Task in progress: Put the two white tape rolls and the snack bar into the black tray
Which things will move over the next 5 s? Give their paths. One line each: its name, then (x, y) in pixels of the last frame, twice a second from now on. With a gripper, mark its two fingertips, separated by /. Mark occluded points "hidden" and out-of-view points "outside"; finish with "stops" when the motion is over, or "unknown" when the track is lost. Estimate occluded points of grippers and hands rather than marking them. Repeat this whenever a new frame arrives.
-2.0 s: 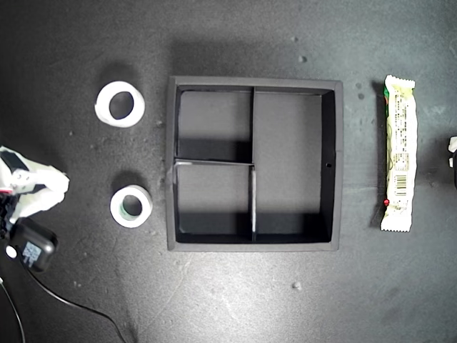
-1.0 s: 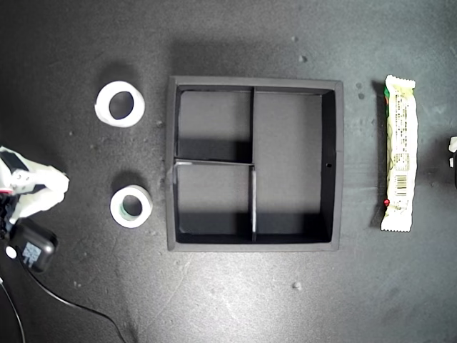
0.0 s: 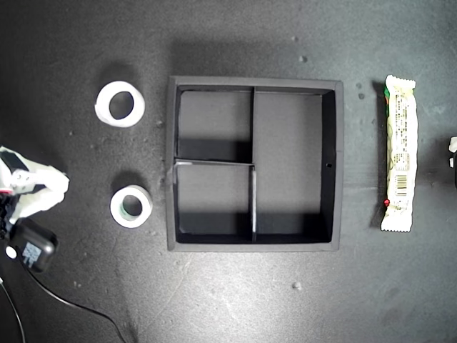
robot's left gripper: (57, 187)/(57, 187) (59, 182)/(59, 181) (76, 185)/(78, 181) (85, 171)/(86, 163) (91, 169)/(91, 168) (102, 170)/(103, 168) (101, 153)/(105, 126) (90, 152)/(95, 126) (89, 161)/(94, 140) (78, 163)/(82, 147) (82, 164)/(88, 147)
robot's right gripper: outside outside (446, 164)/(446, 163) (447, 151)/(447, 151) (435, 147)/(435, 147) (441, 132)/(441, 132) (442, 132)/(442, 132) (442, 131)/(442, 131) outside (450, 138)/(446, 127) (440, 170)/(423, 148)

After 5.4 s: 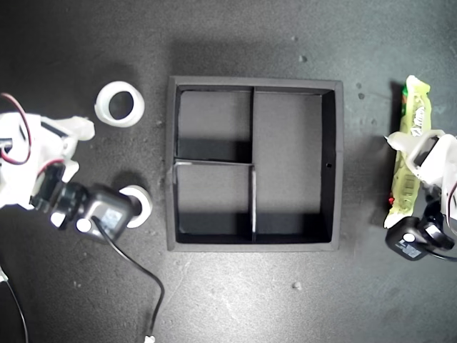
wide white tape roll: (120, 104) (120, 104) (120, 104) (120, 104) (120, 104) (120, 104) (120, 104) (120, 104) (120, 104) (128, 100) (133, 98)
green wrapped snack bar: (410, 152) (400, 154) (398, 155) (386, 142) (371, 125) (315, 151) (302, 171) (281, 176) stops
robot's left gripper: (78, 163)/(85, 144) (82, 162)/(90, 142) (86, 158)/(94, 137) (86, 161)/(95, 140) (80, 163)/(88, 143) (81, 163)/(90, 143) (85, 156)/(94, 136) (96, 155)/(105, 134) (102, 152)/(111, 131) (107, 142)/(116, 121) (115, 136)/(124, 116)
robot's right gripper: (424, 174)/(405, 153) (409, 168)/(398, 155) (404, 170)/(397, 162) (407, 161)/(401, 157) (383, 129)/(376, 126) (298, 154)/(291, 151) (299, 181)/(291, 178) (311, 185)/(284, 178) (327, 144)/(306, 134) (349, 97)/(343, 91) (367, 139)/(366, 139)

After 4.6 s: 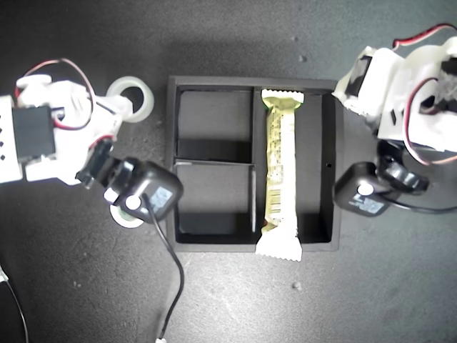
wide white tape roll: (130, 99) (134, 98) (134, 98) (134, 98) (136, 95) (120, 102) (158, 105) (209, 113) (225, 117) (224, 116) (224, 110)
robot's left gripper: (110, 139)/(119, 119) (115, 136)/(124, 116) (109, 137)/(117, 117) (123, 133)/(132, 113) (136, 125)/(140, 116) (119, 128)/(120, 126) (162, 134)/(164, 132) (198, 138)/(200, 136) (207, 144)/(208, 143) (203, 144)/(213, 128) (205, 143)/(221, 118)
robot's right gripper: (349, 102)/(347, 100) (371, 148)/(371, 148) (376, 160)/(375, 160) (415, 195)/(415, 195) (422, 236)/(422, 235) (418, 251)/(418, 251) (414, 244)/(413, 244) (416, 249)/(415, 249) (417, 250)/(416, 250) (419, 248)/(418, 248) (434, 243)/(434, 242)

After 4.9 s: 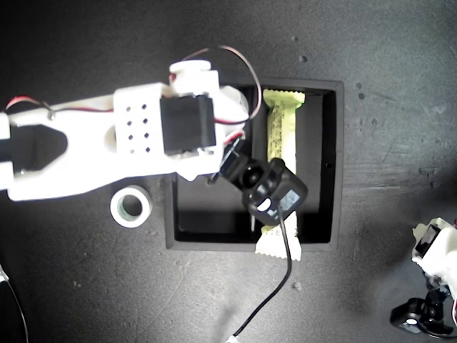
robot's left gripper: (204, 145)/(220, 120) (193, 143)/(208, 122) (119, 169)/(130, 152) (97, 205)/(104, 190) (118, 223)/(124, 208) (120, 237)/(126, 223) (128, 238)/(134, 225) (136, 241)/(142, 228) (121, 232)/(127, 218) (117, 232)/(123, 217) (122, 226)/(124, 222)
robot's right gripper: (427, 246)/(427, 246) (454, 222)/(454, 222) (454, 175)/(454, 175) (449, 171)/(449, 171) (449, 180)/(449, 180) (450, 184)/(450, 184) (450, 187)/(450, 187) (450, 192)/(450, 192) (453, 188)/(453, 188) (456, 183)/(456, 183) (456, 179)/(456, 179)

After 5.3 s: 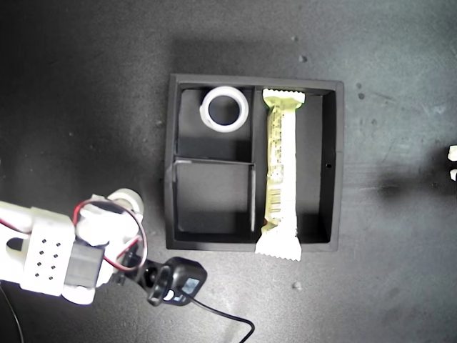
small white tape roll: (123, 209) (127, 209) (153, 208) (207, 208) (216, 201) (214, 196) stops
robot's left gripper: (121, 224)/(122, 222) (118, 222)/(119, 219) (149, 230)/(150, 228) (199, 229)/(200, 227) (207, 224)/(209, 222) (195, 224)/(207, 206) (101, 209)/(108, 195) (73, 186)/(74, 181) (78, 182)/(79, 178) (66, 183)/(67, 181) (56, 193)/(56, 192)

